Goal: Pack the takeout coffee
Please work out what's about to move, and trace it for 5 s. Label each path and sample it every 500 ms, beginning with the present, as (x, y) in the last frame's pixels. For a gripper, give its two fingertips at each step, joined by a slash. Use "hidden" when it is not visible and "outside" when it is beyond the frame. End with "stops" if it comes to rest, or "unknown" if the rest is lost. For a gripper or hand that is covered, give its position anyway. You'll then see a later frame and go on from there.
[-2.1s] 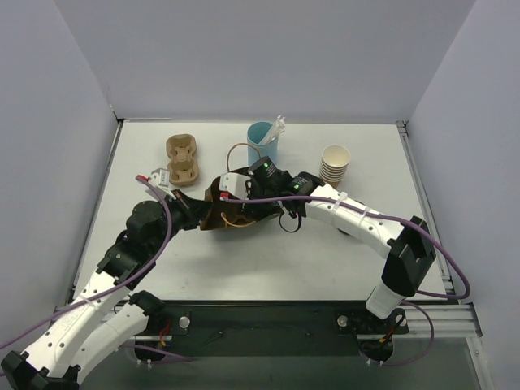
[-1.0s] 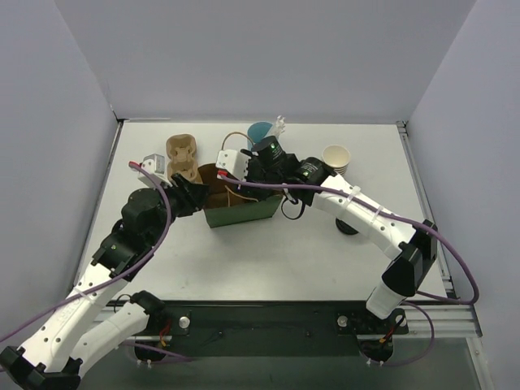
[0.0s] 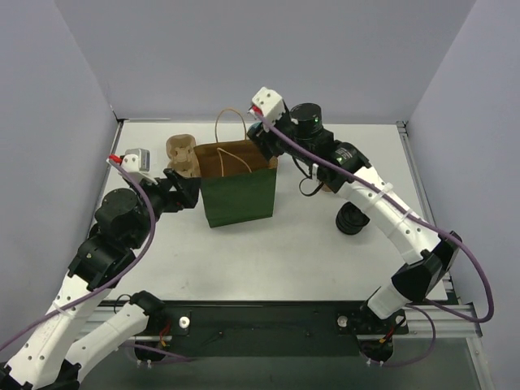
robot's left gripper: (172, 179)/(199, 177) (169, 189)/(197, 188) (180, 191)/(207, 190) (179, 190)/(206, 189) (179, 190)/(207, 189) (182, 188)/(210, 186) (180, 186)/(208, 183) (176, 186)/(204, 183) stops
robot's right gripper: (255, 137)/(267, 124) (290, 112)/(305, 111) (283, 122)/(293, 122) (280, 126)/(286, 126) (279, 126)/(284, 127) (282, 122)/(282, 122) (284, 120)/(284, 120) (287, 116)/(287, 116) (284, 117)/(290, 117) (280, 127)/(286, 127) (278, 132)/(282, 132)

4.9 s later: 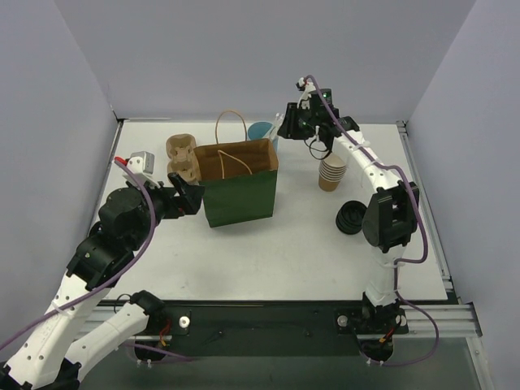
white wrapped straw: (272, 135) (272, 135) (272, 135) (275, 134) (286, 127) (306, 109) (270, 132) (262, 142) (257, 149) (237, 158) (217, 174)
robot's left gripper: (174, 189)/(202, 186) (174, 189)/(202, 187) (174, 190)/(202, 187) (164, 189)/(195, 187) (156, 188)/(188, 185) (154, 186)/(186, 185) (155, 185)/(188, 184) (152, 185)/(185, 185) (150, 187)/(183, 186) (146, 190)/(179, 188) (141, 192)/(174, 190)
robot's right gripper: (278, 132)/(282, 132) (279, 132)/(280, 132) (281, 132)/(281, 132) (285, 130)/(285, 130) (298, 121)/(298, 121) (328, 106)/(328, 106) (299, 128)/(299, 128) (282, 142)/(282, 142) (268, 145)/(268, 145) (239, 137)/(240, 137) (223, 148)/(244, 142)

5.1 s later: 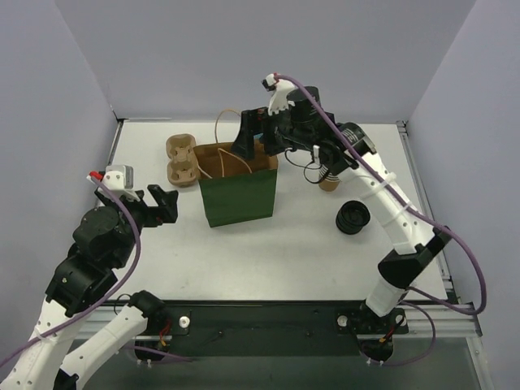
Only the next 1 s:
robot's left gripper: (143, 192)/(176, 190) (157, 189)/(187, 190) (163, 190)/(191, 192)
robot's right gripper: (232, 149)/(258, 140) (287, 156)/(319, 156) (292, 171)/(323, 173)

